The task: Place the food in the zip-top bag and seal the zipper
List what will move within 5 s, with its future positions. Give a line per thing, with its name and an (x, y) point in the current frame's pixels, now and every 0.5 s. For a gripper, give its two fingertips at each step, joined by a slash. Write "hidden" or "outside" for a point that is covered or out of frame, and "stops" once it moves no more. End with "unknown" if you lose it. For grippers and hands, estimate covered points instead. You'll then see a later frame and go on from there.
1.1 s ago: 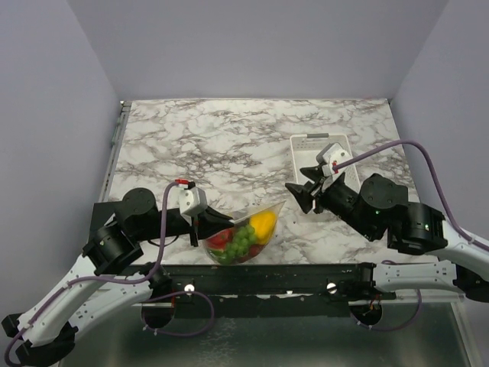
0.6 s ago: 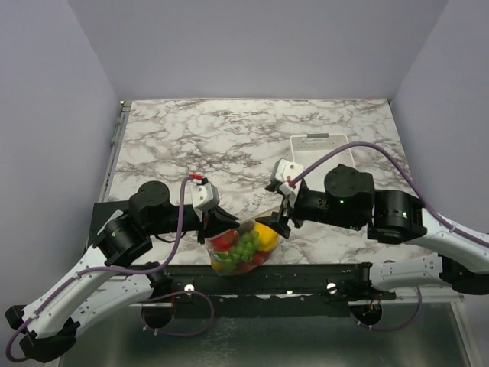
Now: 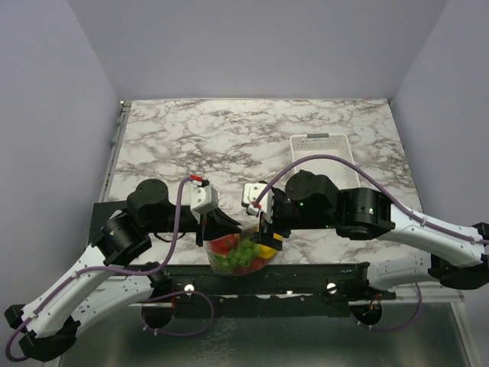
clear polka-dot zip-top bag of toy fruit: (241, 250) (241, 249) (241, 248) (245, 239) (249, 232) (254, 225) (257, 223) (277, 219) (273, 223) (260, 239) (250, 239)
robot's left gripper: (242, 228)/(242, 228) (241, 229)/(241, 229) (238, 225)/(238, 226) (232, 222)/(232, 222) (227, 219)/(227, 219) (217, 210)/(217, 210) (214, 204)/(216, 207) (205, 193)/(213, 203) (214, 189)/(226, 211) (235, 197)/(242, 223) (248, 208)/(251, 232)
robot's right gripper: (250, 239)/(253, 208) (249, 229)/(249, 229) (250, 226)/(250, 226) (262, 219)/(262, 219) (272, 212)/(272, 212) (278, 206)/(278, 206) (278, 206)/(278, 206) (290, 206)/(290, 206) (285, 210)/(285, 210) (270, 219)/(270, 219) (255, 215)/(255, 215)

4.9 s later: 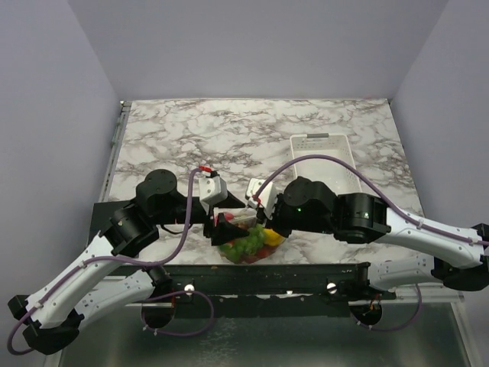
clear polka-dot zip-top bag of toy fruit: (251, 239) (248, 238) (249, 236) (241, 220) (229, 194) (223, 171) (230, 167) (232, 173) (234, 182) (237, 188) (238, 190)
robot's left gripper: (246, 207)/(250, 232) (249, 211)/(251, 224) (251, 212)/(251, 212) (245, 200)/(245, 200) (231, 170)/(231, 170) (223, 148)/(223, 148) (238, 154)/(238, 154) (257, 182)/(257, 183) (255, 184)/(268, 192) (245, 170)/(271, 183) (214, 158)/(242, 165)
robot's right gripper: (257, 218)/(257, 218) (254, 213)/(254, 213) (255, 212)/(255, 212) (265, 211)/(273, 192) (281, 213)/(293, 191) (289, 212)/(302, 191) (288, 216)/(301, 195) (289, 216)/(303, 196) (304, 202)/(326, 187) (293, 197)/(320, 181) (297, 168)/(324, 159)

